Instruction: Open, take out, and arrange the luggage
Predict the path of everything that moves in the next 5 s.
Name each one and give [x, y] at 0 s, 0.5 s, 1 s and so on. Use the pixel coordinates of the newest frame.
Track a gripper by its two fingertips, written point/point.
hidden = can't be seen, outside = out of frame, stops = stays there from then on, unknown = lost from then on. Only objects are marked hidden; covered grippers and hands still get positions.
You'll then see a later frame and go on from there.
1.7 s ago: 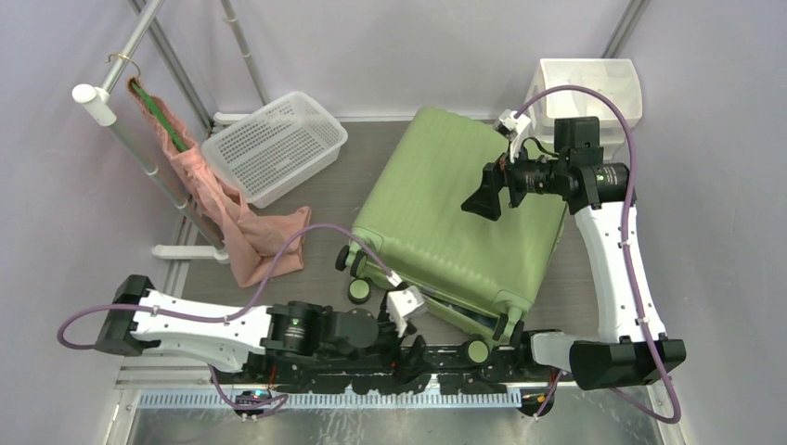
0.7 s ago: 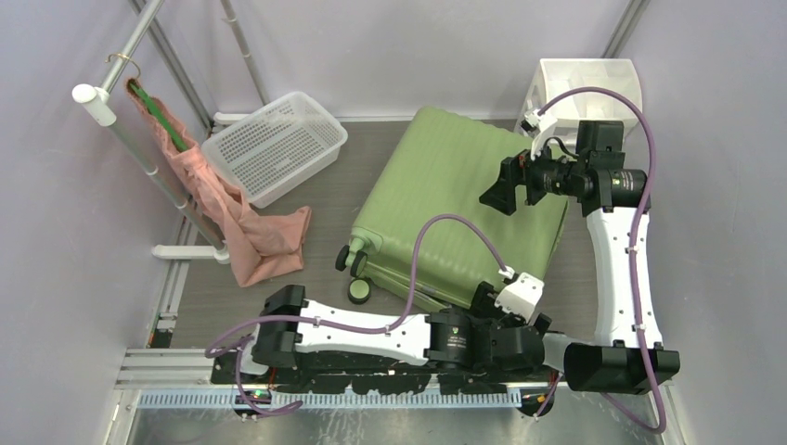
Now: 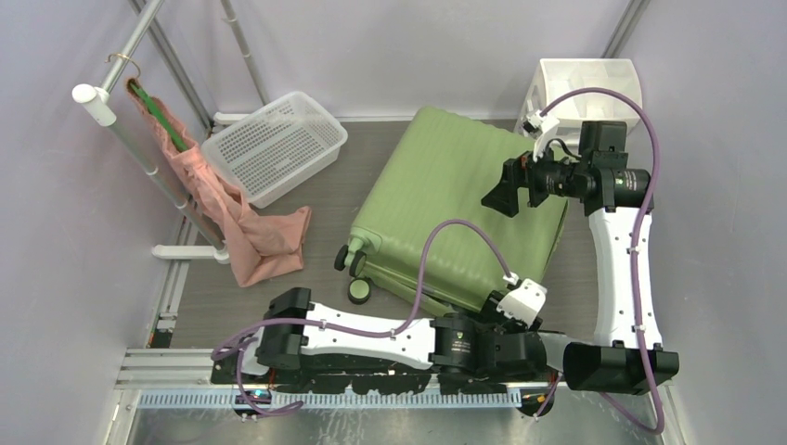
green hard-shell suitcase: [457, 221] [448, 213] [440, 203] [439, 194] [442, 184] [439, 178] [437, 172] [421, 166] [417, 166] [408, 167] [398, 169]
white folded cloth: hidden [494, 243] [482, 239] [475, 235] [470, 232] [469, 230] [470, 224] [472, 223] [481, 222] [493, 223] [504, 222]
robot's left gripper: [500, 318]/[519, 330] [470, 300]/[489, 312] [436, 246]/[454, 253] [412, 214]/[429, 219] [382, 171]/[399, 173] [363, 151]/[381, 152] [331, 128]/[352, 127] [296, 104]/[319, 100] [269, 90]/[295, 84] [248, 90]/[275, 83] [234, 105]/[261, 97]
robot's right gripper: [484, 199]/[508, 181] [512, 151]/[547, 136] [587, 125]/[623, 131] [563, 180]/[583, 191] [536, 200]/[557, 207] [546, 213]/[551, 214] [549, 203]/[554, 203] [551, 200]/[555, 201] [557, 193]/[561, 193] [551, 168]/[582, 163] [437, 235]/[449, 206]

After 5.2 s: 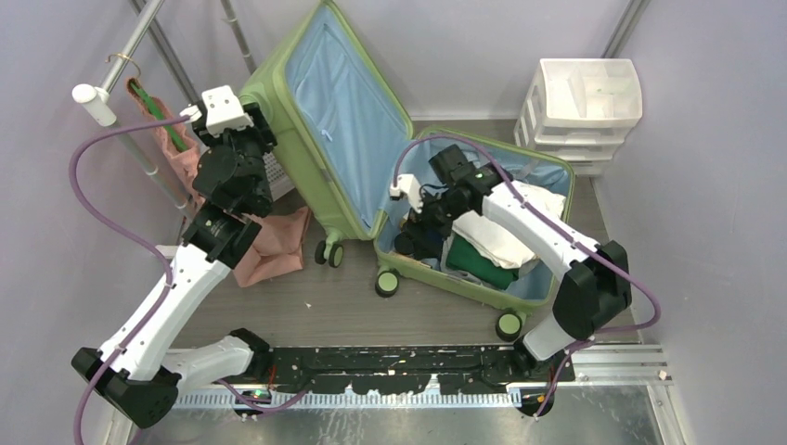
green hard-shell suitcase: [396, 170] [396, 170] [396, 170] [403, 167] [409, 165] [413, 164] [417, 164] [434, 163] [452, 163] [468, 163] [473, 162]
white folded cloth: [507, 220] [509, 218] [509, 218] [505, 219] [502, 220] [502, 220] [502, 220] [510, 225] [519, 230] [527, 235] [531, 236]
robot's left gripper: [229, 114]/[255, 107] [224, 122]/[251, 114] [230, 122]/[255, 115] [251, 116]/[274, 115] [271, 115]/[293, 118] [276, 113]/[298, 117] [281, 110]/[303, 115] [295, 77]/[317, 80] [318, 48]/[342, 51] [326, 33]/[351, 34] [330, 21]/[355, 20]
robot's right gripper: [416, 257]/[423, 228] [412, 277]/[414, 268] [412, 271]/[413, 268] [410, 268]/[419, 244] [442, 128]/[461, 108] [410, 103]/[426, 86] [412, 88]/[413, 87] [440, 77]/[441, 76] [476, 73]/[477, 73] [500, 79]/[501, 79] [507, 77]/[542, 73]

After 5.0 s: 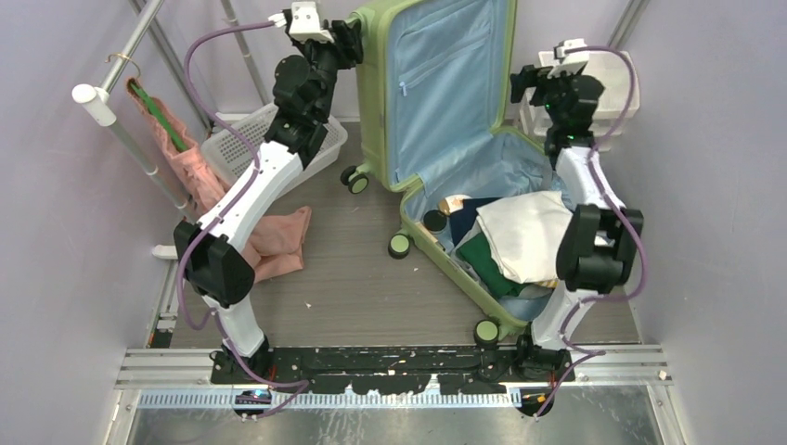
green hard-shell suitcase: [473, 162] [473, 162] [471, 157] [469, 151] [467, 145] [465, 142] stops
white folded cloth: [531, 236] [531, 236] [516, 236] [500, 235] [485, 235] [473, 230] [466, 226] stops
robot's left gripper: [329, 22]/[355, 20] [327, 32]/[352, 32] [327, 36]/[352, 37] [329, 26]/[352, 27] [347, 6]/[366, 10] [348, 2]/[365, 4] [344, 6]/[359, 5] stops
robot's right gripper: [511, 75]/[547, 69] [451, 230]/[464, 196] [443, 270]/[448, 261] [422, 251]/[423, 250] [388, 220]/[390, 219] [380, 202]/[382, 201] [377, 189]/[380, 189] [379, 172]/[406, 168] [469, 53]/[490, 50] outside/[507, 4] outside

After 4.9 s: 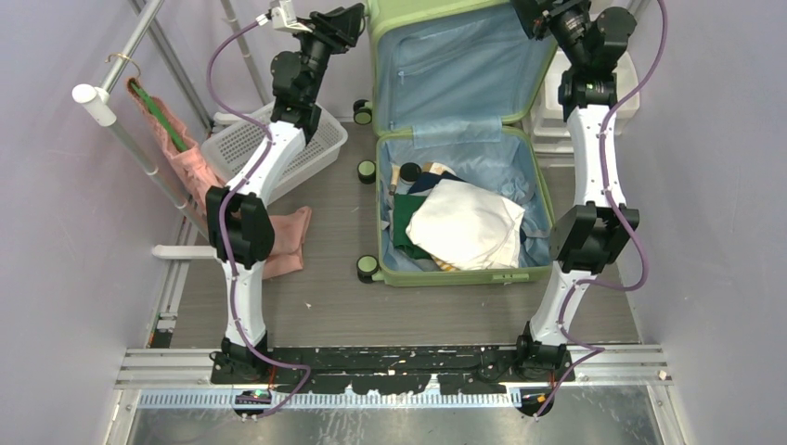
robot's left gripper: [345, 10]/[360, 7] [345, 10]/[359, 6] [342, 15]/[360, 10] [330, 87]/[356, 80] [354, 119]/[378, 122] [355, 168]/[379, 175] [332, 203]/[359, 209] [335, 209]/[369, 226] [307, 174]/[340, 189] [293, 167]/[317, 179] [304, 173]/[307, 175]
robot's right gripper: outside outside/[503, 10] outside outside outside outside [494, 22]/[494, 34] [474, 133]/[480, 124] [458, 218]/[480, 202] [456, 230]/[477, 209] [456, 232]/[477, 210]

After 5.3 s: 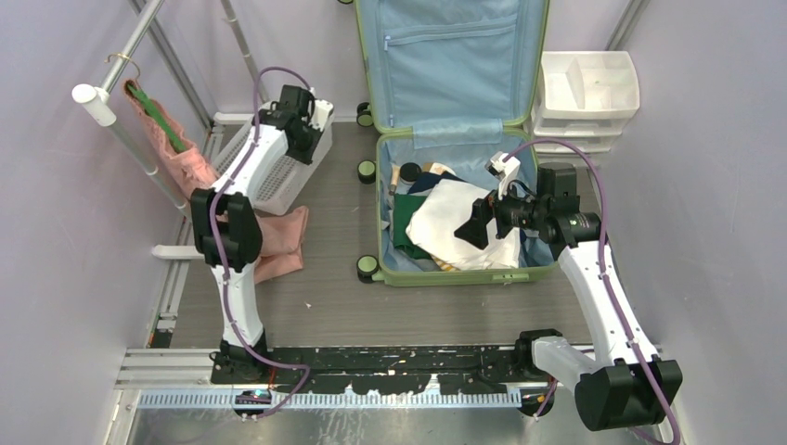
white perforated basket: [275, 159] [322, 140] [329, 215] [307, 246] [312, 238] [315, 231] [315, 230] [314, 231] [311, 224] [308, 200] [293, 200]
pink garment on green hanger: [228, 211] [228, 211] [221, 214] [218, 209] [216, 205] stops
robot's left gripper: [308, 160]/[311, 162] [335, 131]/[339, 132] [339, 198]/[344, 198] [324, 231]/[329, 232] [347, 228]/[352, 229] [359, 223]/[365, 225] [352, 222]/[357, 223] [350, 225]/[357, 226] [346, 214]/[352, 215] [338, 175]/[343, 175] [327, 176]/[346, 174]

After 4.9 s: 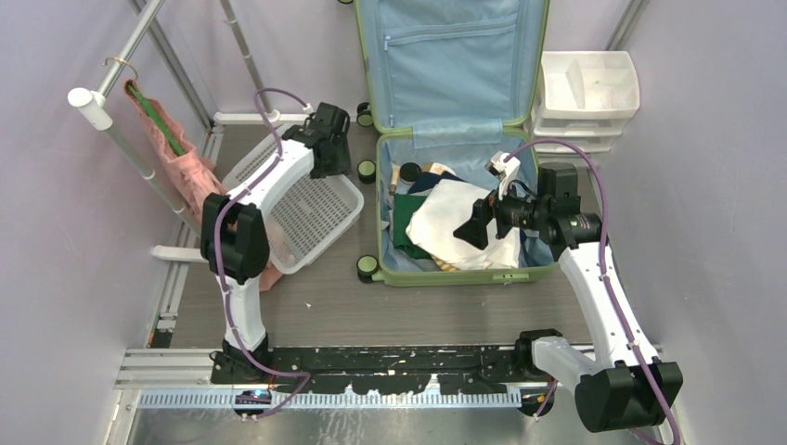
robot's left gripper: [327, 177]/[346, 174] [327, 165]/[357, 162] [330, 210]/[358, 211] [347, 236]/[366, 236] [335, 251]/[355, 248] [345, 260]/[363, 257] [370, 265]/[389, 264] [405, 247]/[425, 243] [417, 232]/[435, 219] [426, 230]/[439, 213] [424, 228]/[433, 218]
robot's right gripper: [454, 232]/[475, 210] [455, 231]/[476, 210] [454, 237]/[473, 213] [437, 262]/[446, 228] [429, 255]/[440, 224] [438, 237]/[442, 229] [443, 233]/[446, 228] stops

